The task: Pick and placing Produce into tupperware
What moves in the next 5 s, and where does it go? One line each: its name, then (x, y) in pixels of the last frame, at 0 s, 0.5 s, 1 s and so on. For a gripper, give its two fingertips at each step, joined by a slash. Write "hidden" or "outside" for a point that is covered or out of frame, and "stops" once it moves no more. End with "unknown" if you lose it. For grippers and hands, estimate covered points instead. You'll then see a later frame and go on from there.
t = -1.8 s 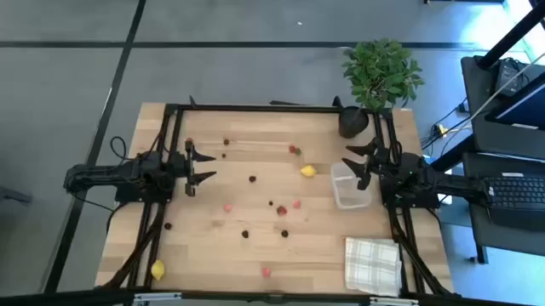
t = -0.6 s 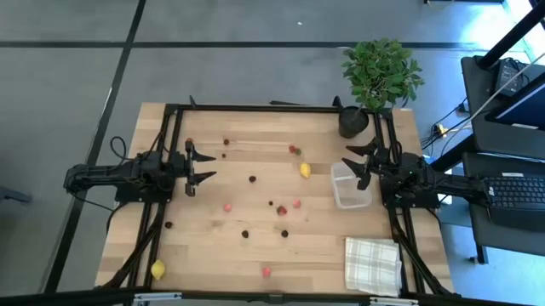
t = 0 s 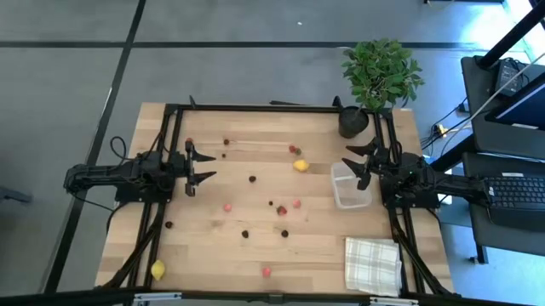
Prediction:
yellow lemon: (301, 165) (303, 162) (301, 162) (304, 159) (307, 157) (306, 156) (303, 155) (301, 154) hidden hidden hidden
robot's right gripper: (343, 159)/(346, 148) (343, 159)/(346, 148) (343, 159)/(346, 148) (343, 159)/(346, 148) (345, 156)/(348, 146) (335, 153)/(339, 141) (311, 154)/(312, 140) (302, 157)/(301, 145) (302, 163)/(301, 152) stops

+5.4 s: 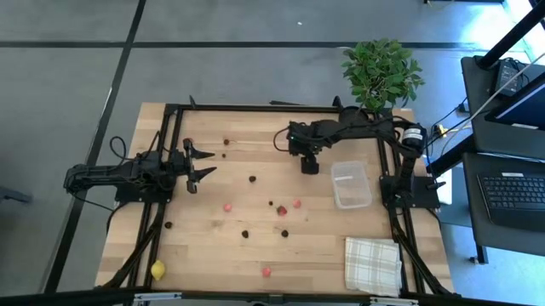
yellow lemon: hidden hidden (340, 168) (345, 183) (345, 184) (345, 184) (345, 184) (345, 184) (345, 184) (345, 185) hidden
robot's right gripper: (304, 162)/(304, 152) (315, 161)/(316, 151) (343, 183)/(348, 173) (344, 192)/(349, 183) (343, 193)/(349, 184) (343, 193)/(348, 184) (343, 193)/(348, 183) (343, 193)/(349, 184) (343, 195)/(348, 186) (342, 196)/(347, 185) (335, 192)/(341, 180)

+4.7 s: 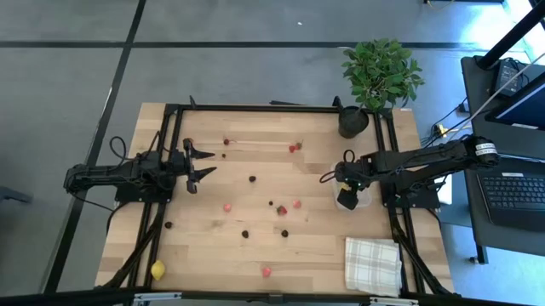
yellow lemon: (346, 186) hidden (342, 191) (342, 199) stops
robot's right gripper: (342, 196)/(348, 184) (327, 186)/(331, 171) (299, 198)/(298, 182) (299, 209)/(297, 195) (298, 207)/(297, 197) (298, 205)/(298, 200) (327, 186)/(328, 181) (346, 186)/(348, 182) (343, 189)/(346, 184) (343, 194)/(347, 185) (331, 162)/(338, 154)

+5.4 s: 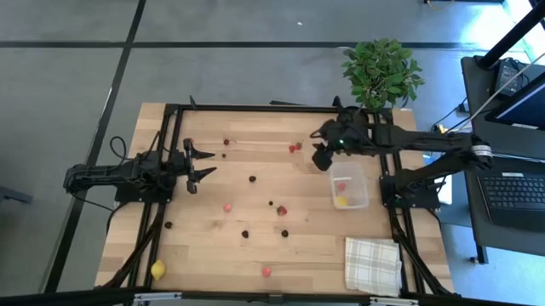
robot's right gripper: (314, 145)/(320, 138) (300, 143)/(306, 137) (298, 143)/(304, 137) (298, 147)/(305, 142) (300, 144)/(305, 140) (300, 146)/(303, 142) (301, 144)/(301, 144) (304, 144)/(304, 144) (325, 156)/(325, 156) (348, 176)/(348, 176) (349, 187)/(349, 187)

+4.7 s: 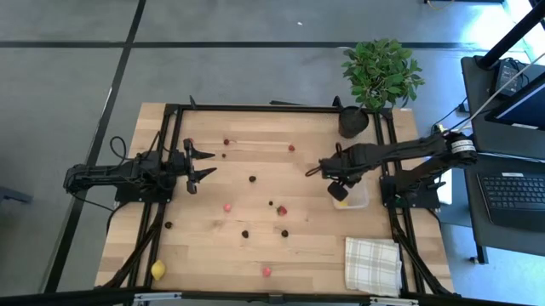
robot's right gripper: (348, 181)/(348, 181) (349, 187)/(349, 186) (348, 188)/(350, 186) (348, 187)/(353, 181) (310, 161)/(314, 153) (281, 146)/(286, 139) (281, 145)/(285, 139) (284, 144)/(289, 138) (288, 149)/(292, 143) (287, 151)/(291, 146) (288, 153)/(292, 148)

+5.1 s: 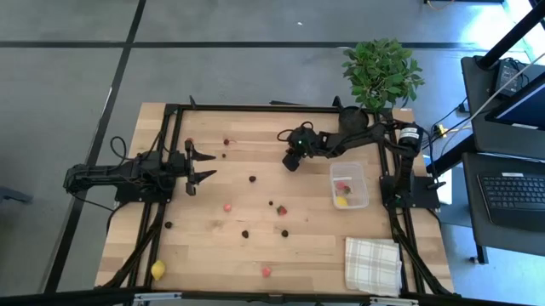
robot's right gripper: (289, 153)/(292, 149) (290, 153)/(293, 150) (300, 155)/(302, 151) (336, 175)/(339, 171) (342, 185)/(346, 181) (342, 186)/(347, 180) (333, 181)/(339, 174) (299, 185)/(301, 176) (290, 198)/(291, 188) (279, 209)/(279, 199) (281, 210)/(282, 201)

